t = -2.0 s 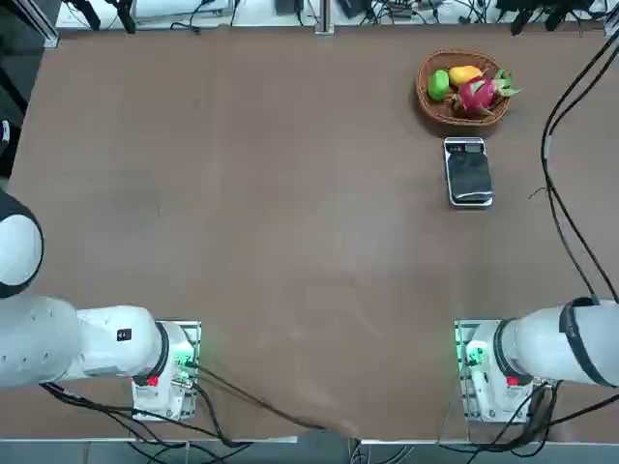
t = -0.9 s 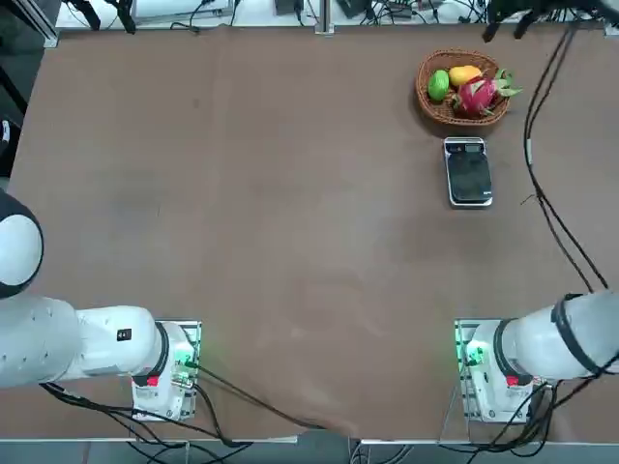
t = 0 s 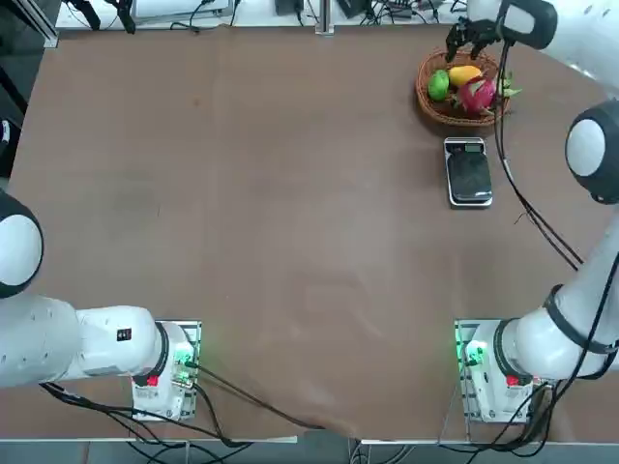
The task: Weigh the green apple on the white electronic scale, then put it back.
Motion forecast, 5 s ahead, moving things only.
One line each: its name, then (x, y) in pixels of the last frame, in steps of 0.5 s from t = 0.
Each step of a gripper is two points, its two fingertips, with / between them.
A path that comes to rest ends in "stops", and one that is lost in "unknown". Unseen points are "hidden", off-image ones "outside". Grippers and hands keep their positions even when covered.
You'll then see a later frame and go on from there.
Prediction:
green apple: (438, 85) (438, 85) (438, 85) (438, 85) (438, 86) (439, 87) (441, 84) (446, 85) (461, 101) (476, 117) (484, 143)
right gripper: (449, 61)/(473, 58) (435, 70)/(458, 66) (429, 76)/(451, 73) (428, 79)/(450, 76) (427, 85)/(449, 82) (428, 91)/(450, 88) (430, 88)/(451, 85) (435, 89)/(455, 86) (450, 105)/(471, 101) (464, 121)/(486, 116) (472, 147)/(494, 142)

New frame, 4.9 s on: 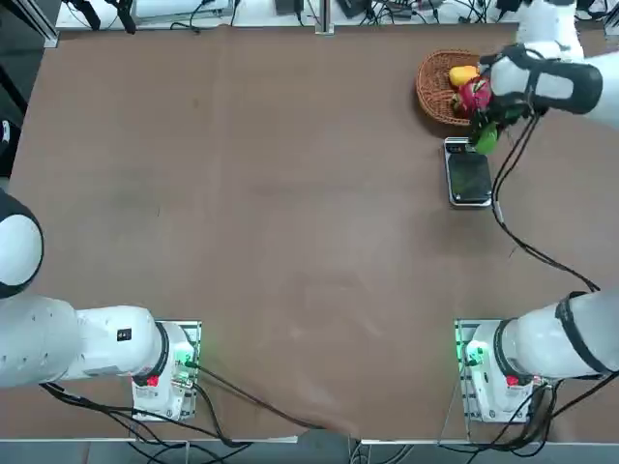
green apple: (486, 139) (479, 156) (475, 165) stops
right gripper: (473, 143)/(495, 138) (468, 159)/(489, 155) (464, 168)/(485, 164) (464, 169)/(485, 165) (461, 160)/(486, 159) (479, 121)/(504, 118) (496, 83)/(525, 80) (513, 59)/(547, 55) (521, 54)/(557, 48) (517, 56)/(552, 51) (496, 82)/(525, 78)

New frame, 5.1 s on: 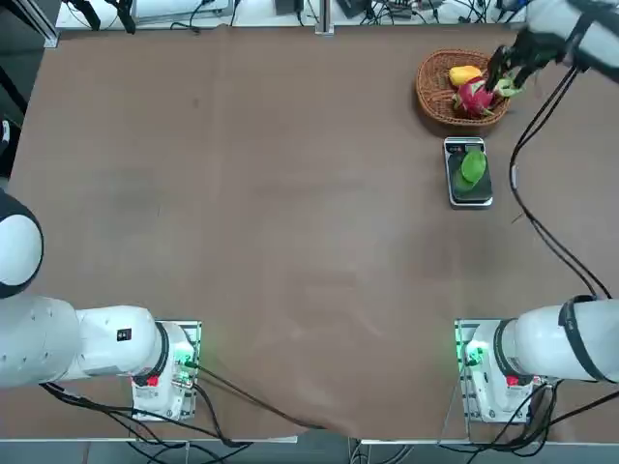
green apple: (474, 165) (474, 165) (474, 165) (474, 165) (474, 165) (474, 166) (475, 165) (471, 149) (463, 121) (455, 92) (448, 85)
right gripper: (489, 90)/(517, 86) (475, 128)/(500, 125) (471, 143)/(496, 139) (469, 152)/(493, 149) (466, 161)/(489, 159) (463, 166)/(486, 163) (464, 166)/(486, 162) (460, 150)/(482, 146) (452, 122)/(474, 117) (444, 93)/(466, 88) (438, 86)/(459, 81)

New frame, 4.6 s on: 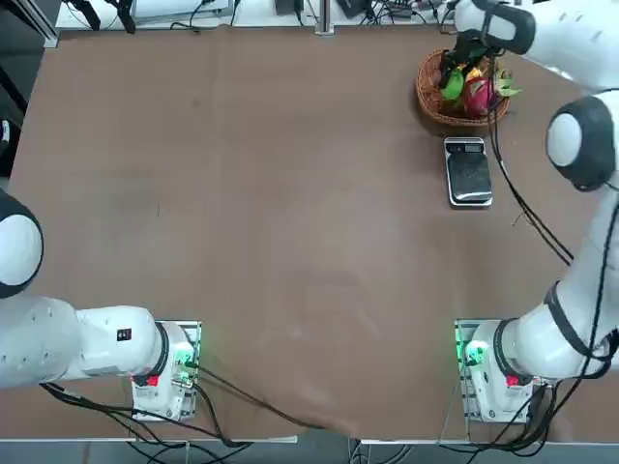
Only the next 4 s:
green apple: (453, 85) (447, 85) (441, 85) (437, 84) stops
right gripper: (442, 86)/(464, 80) (436, 86)/(458, 81) (430, 86)/(451, 81) (451, 63)/(476, 58) (481, 31)/(511, 27) (502, 10)/(537, 7) (501, 21)/(537, 18) (502, 35)/(538, 31) (505, 45)/(540, 41)

